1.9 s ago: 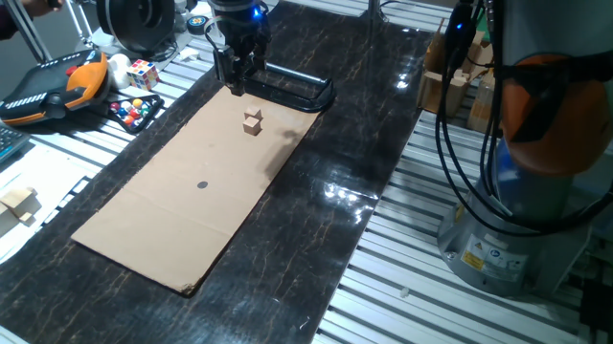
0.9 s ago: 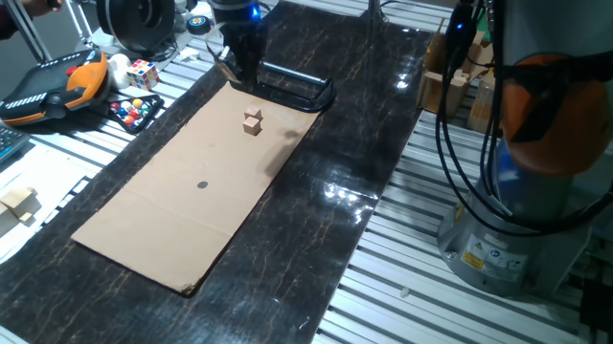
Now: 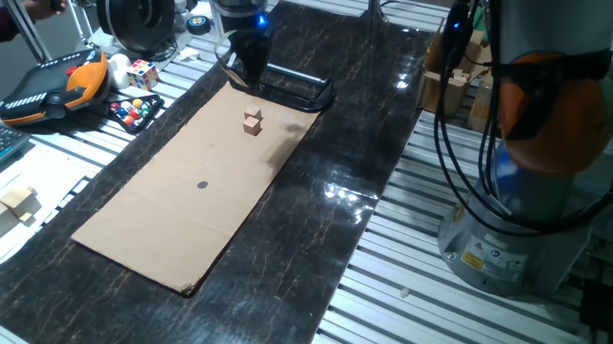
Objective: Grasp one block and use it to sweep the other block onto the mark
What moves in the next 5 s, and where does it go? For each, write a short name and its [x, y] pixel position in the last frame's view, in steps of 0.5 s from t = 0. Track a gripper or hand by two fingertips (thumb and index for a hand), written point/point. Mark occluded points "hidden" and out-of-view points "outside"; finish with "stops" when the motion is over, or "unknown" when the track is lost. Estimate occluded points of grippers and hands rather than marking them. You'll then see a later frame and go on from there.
operator's hand: [57, 4]/[64, 9] [59, 6]/[66, 12] [60, 9]/[68, 15] [63, 10]/[72, 15] [66, 11]/[76, 17] [69, 12]/[79, 18] [68, 9]/[78, 14] [61, 1]/[71, 4] outside outside outside
gripper: [254, 91]/[254, 91] [252, 95]/[252, 95] [251, 101]/[251, 101] [255, 103]/[256, 103] [263, 105]/[264, 105] [270, 107]/[270, 107] stops

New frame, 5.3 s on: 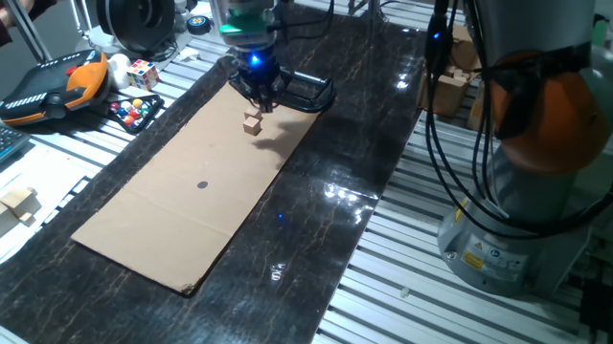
gripper: [267, 109]/[267, 109] [267, 111]/[267, 111] [267, 111]/[268, 111] [268, 110]/[269, 110] [266, 107]/[266, 107] [261, 106]/[261, 106] [256, 105]/[266, 107] stops

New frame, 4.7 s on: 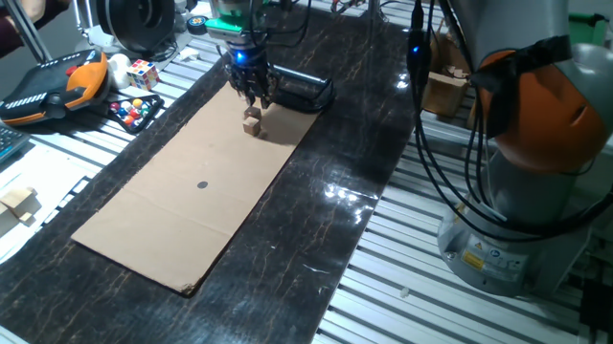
gripper: [252, 103]/[264, 106] [251, 103]/[263, 106] [246, 102]/[265, 107] [245, 105]/[262, 110] [244, 108]/[262, 112] [245, 110]/[262, 115] [248, 113]/[260, 116] [250, 112]/[261, 115] stops

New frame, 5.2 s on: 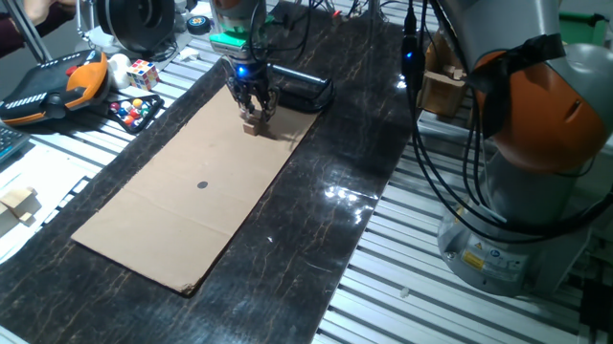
small wooden block: [257, 118] [256, 119] [255, 120] [253, 123] [251, 126] [250, 128] [249, 130] [248, 133] [247, 135] [245, 138] [242, 139]
small wooden block: [252, 127] [251, 128] [249, 130] [247, 133] [245, 136] [244, 137] [243, 139] [241, 141] [239, 144] [237, 147] [235, 149]
gripper: [253, 116]/[263, 119] [252, 118]/[262, 121] [251, 120]/[262, 123] [250, 123]/[260, 127] [248, 126]/[258, 129] [247, 128]/[257, 132] [246, 130]/[257, 134] [245, 132]/[255, 136] [243, 134]/[254, 138] [241, 136]/[252, 140] [239, 137]/[249, 141]

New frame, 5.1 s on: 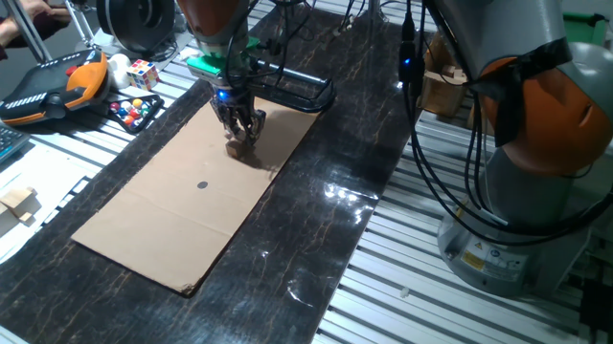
small wooden block: [241, 140] [242, 140] [242, 140] [242, 140] [242, 140] [242, 140] [240, 141] [238, 144] [235, 147] [233, 149] [231, 151]
small wooden block: [235, 149] [235, 149] [235, 149] [235, 149] [234, 150] [234, 150] [233, 151] [230, 154] [228, 156] [225, 159] [223, 161]
gripper: [239, 137]/[249, 142] [238, 138]/[248, 142] [238, 138]/[248, 142] [238, 138]/[248, 142] [238, 138]/[248, 142] [238, 138]/[248, 142] [236, 139]/[247, 143] [234, 140]/[244, 145] [231, 143]/[242, 148] stops

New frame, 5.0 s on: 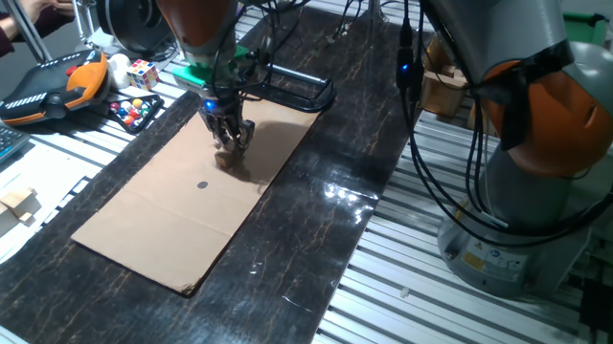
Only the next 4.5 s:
small wooden block: [231, 151] [229, 153] [226, 155] [224, 158] [222, 160] [220, 162] [219, 163] [217, 165] [215, 166] [214, 168]
small wooden block: [223, 161] [221, 162] [219, 165] [217, 167] [214, 169] [212, 172] [211, 173] [210, 174] [208, 176] [206, 177]
gripper: [228, 146]/[238, 151] [226, 147]/[236, 152] [224, 150]/[234, 155] [223, 152]/[233, 157] [221, 154]/[231, 160] [218, 156]/[228, 161] [218, 157]/[228, 163] [216, 159]/[226, 164] [214, 161]/[224, 167] [213, 163]/[223, 168]

